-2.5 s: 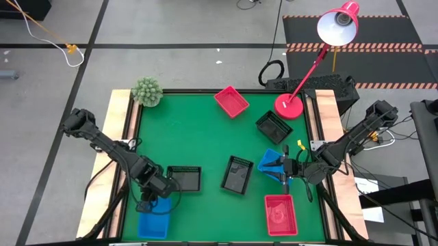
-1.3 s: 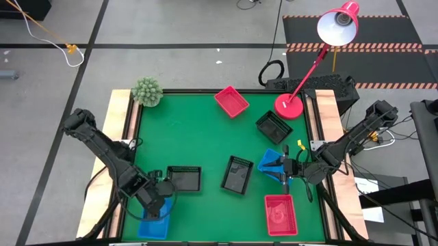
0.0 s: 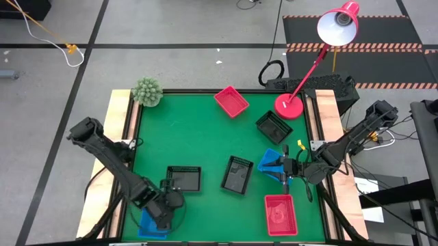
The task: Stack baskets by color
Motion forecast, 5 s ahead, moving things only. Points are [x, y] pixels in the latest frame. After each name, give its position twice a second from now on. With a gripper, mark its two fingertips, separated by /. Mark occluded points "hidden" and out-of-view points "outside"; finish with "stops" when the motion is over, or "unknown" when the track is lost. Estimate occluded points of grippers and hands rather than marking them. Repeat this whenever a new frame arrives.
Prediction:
black plastic basket: [274, 127] [274, 127] [274, 127] [274, 127] [274, 127] [274, 127] [274, 127] [274, 127] [274, 127] [273, 128] [265, 129]
robot's left gripper: [178, 207]/[178, 208] [178, 206]/[178, 206] [174, 206]/[174, 206] [191, 183]/[191, 183] [195, 156]/[195, 156] [195, 153]/[195, 153] [195, 153]/[195, 154] [197, 155]/[197, 155] [197, 157]/[197, 158] [198, 157]/[198, 158] [210, 153]/[210, 153]
robot's right gripper: [263, 171]/[263, 166] [263, 171]/[263, 166] [263, 171]/[263, 166] [261, 166]/[261, 161] [257, 149]/[258, 145] [271, 126]/[273, 122] [267, 134]/[270, 129] [273, 121]/[278, 116] [276, 121]/[280, 117] [275, 121]/[277, 118] [265, 120]/[265, 120]

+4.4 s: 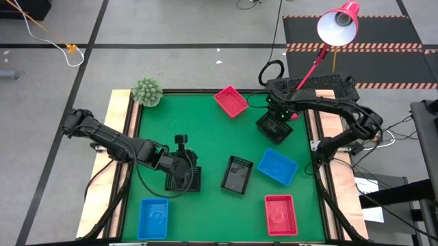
black plastic basket: [274, 127] [268, 129] [254, 131] [242, 138] [240, 142] [238, 144] [238, 144] [238, 145] [238, 145] [237, 146] [229, 152]
robot's left gripper: [198, 157]/[198, 158] [207, 155]/[207, 156] [218, 135]/[220, 141] [230, 132]/[231, 141] [234, 126]/[235, 135] [232, 127]/[232, 135] [231, 131]/[230, 133] [228, 128]/[228, 133] [235, 131]/[234, 134] [234, 134]/[233, 136] [225, 140]/[225, 141]
robot's right gripper: [275, 122]/[279, 118] [269, 120]/[269, 119] [256, 119]/[257, 119] [244, 128]/[244, 127] [238, 131]/[239, 130] [238, 132]/[238, 132] [237, 133]/[238, 133] [237, 134]/[237, 134] [236, 135]/[236, 134] [236, 135]/[236, 135] [236, 149]/[237, 142]

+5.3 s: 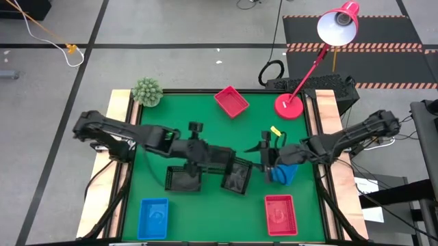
black plastic basket: [218, 160] [190, 180] [181, 184] [180, 182] [181, 180] stops
robot's left gripper: [208, 147]/[208, 147] [181, 163]/[181, 163] [176, 171]/[176, 171] [176, 170]/[176, 171] [177, 165]/[177, 166] [177, 166]/[177, 167] [177, 166]/[177, 166] [177, 166]/[177, 167] [178, 162]/[177, 167] [189, 148]/[190, 153] [192, 135]/[193, 141]
robot's right gripper: [244, 160]/[244, 150] [252, 176]/[251, 167] [251, 177]/[250, 168] [251, 177]/[250, 168] [251, 177]/[250, 168] [251, 177]/[250, 168] [251, 177]/[250, 168] [251, 177]/[250, 168] [251, 177]/[250, 168] [250, 175]/[249, 166] [246, 155]/[248, 148]

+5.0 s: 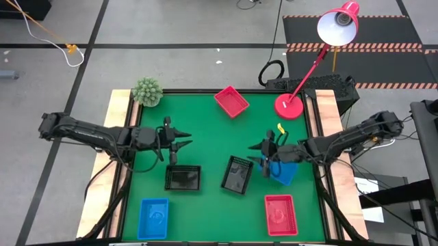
red plastic basket: [231, 102] [231, 102] [231, 102] [231, 102] [231, 102] [231, 102] [231, 102] [230, 106] [229, 111] [233, 110] [237, 107]
robot's left gripper: [192, 135]/[193, 141] [190, 131]/[191, 136] [189, 132]/[190, 138] [186, 134]/[187, 139] [186, 134]/[187, 140] [186, 135]/[187, 140] [187, 133]/[188, 138] [189, 131]/[190, 136] [191, 124]/[193, 130] [202, 124]/[204, 133] [221, 122]/[227, 134]
robot's right gripper: [246, 155]/[248, 148] [246, 134]/[248, 127] [230, 106]/[232, 99] [222, 93]/[221, 86] [226, 85]/[226, 78] [232, 88]/[234, 83] [238, 97]/[241, 93] [239, 97]/[239, 97] [236, 100]/[236, 100] [243, 110]/[243, 110] [255, 107]/[255, 106]

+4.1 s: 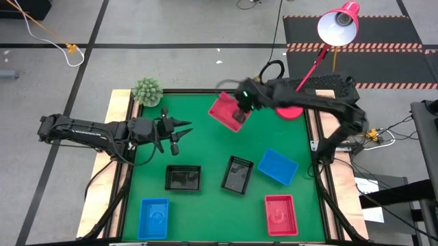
red plastic basket: [229, 112] [233, 109] [238, 107] [241, 105] [243, 106] [242, 106] [242, 107] [240, 111] [241, 116] [241, 121] [240, 124]
robot's left gripper: [192, 123]/[193, 129] [207, 124]/[210, 136] [227, 121]/[233, 133] [228, 112]/[234, 117] [229, 113]/[234, 117] [232, 110]/[235, 113] [231, 110]/[232, 111] [228, 111]/[228, 111] [227, 115]/[228, 115] [230, 122]/[230, 122] [230, 125]/[231, 126]
robot's right gripper: [236, 103]/[236, 103] [244, 112]/[244, 112] [254, 107]/[255, 107] [256, 107]/[256, 107] [257, 106]/[258, 106] [256, 108]/[257, 107] [256, 117]/[262, 113] [253, 127]/[263, 119] [235, 125]/[240, 118] [237, 120]/[240, 115] [241, 115]/[241, 115]

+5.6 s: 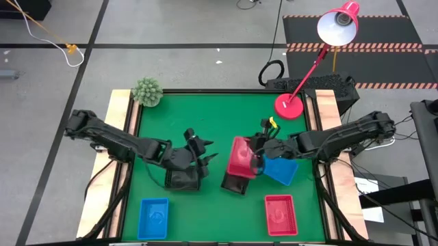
red plastic basket: [244, 157] [271, 184] [285, 204] [285, 215] [284, 215] [282, 215] stops
robot's left gripper: [214, 143]/[218, 153] [208, 148]/[211, 159] [203, 167]/[206, 178] [204, 173]/[207, 184] [208, 170]/[211, 181] stops
robot's right gripper: [242, 136]/[242, 136] [263, 165]/[263, 165] [275, 185]/[275, 185] [273, 198]/[273, 198] [274, 198]/[274, 198] [273, 197]/[273, 197] [271, 199]/[271, 198] [272, 198]/[272, 197] [271, 197]/[271, 197] [272, 196]/[272, 195] [273, 198]/[272, 193]

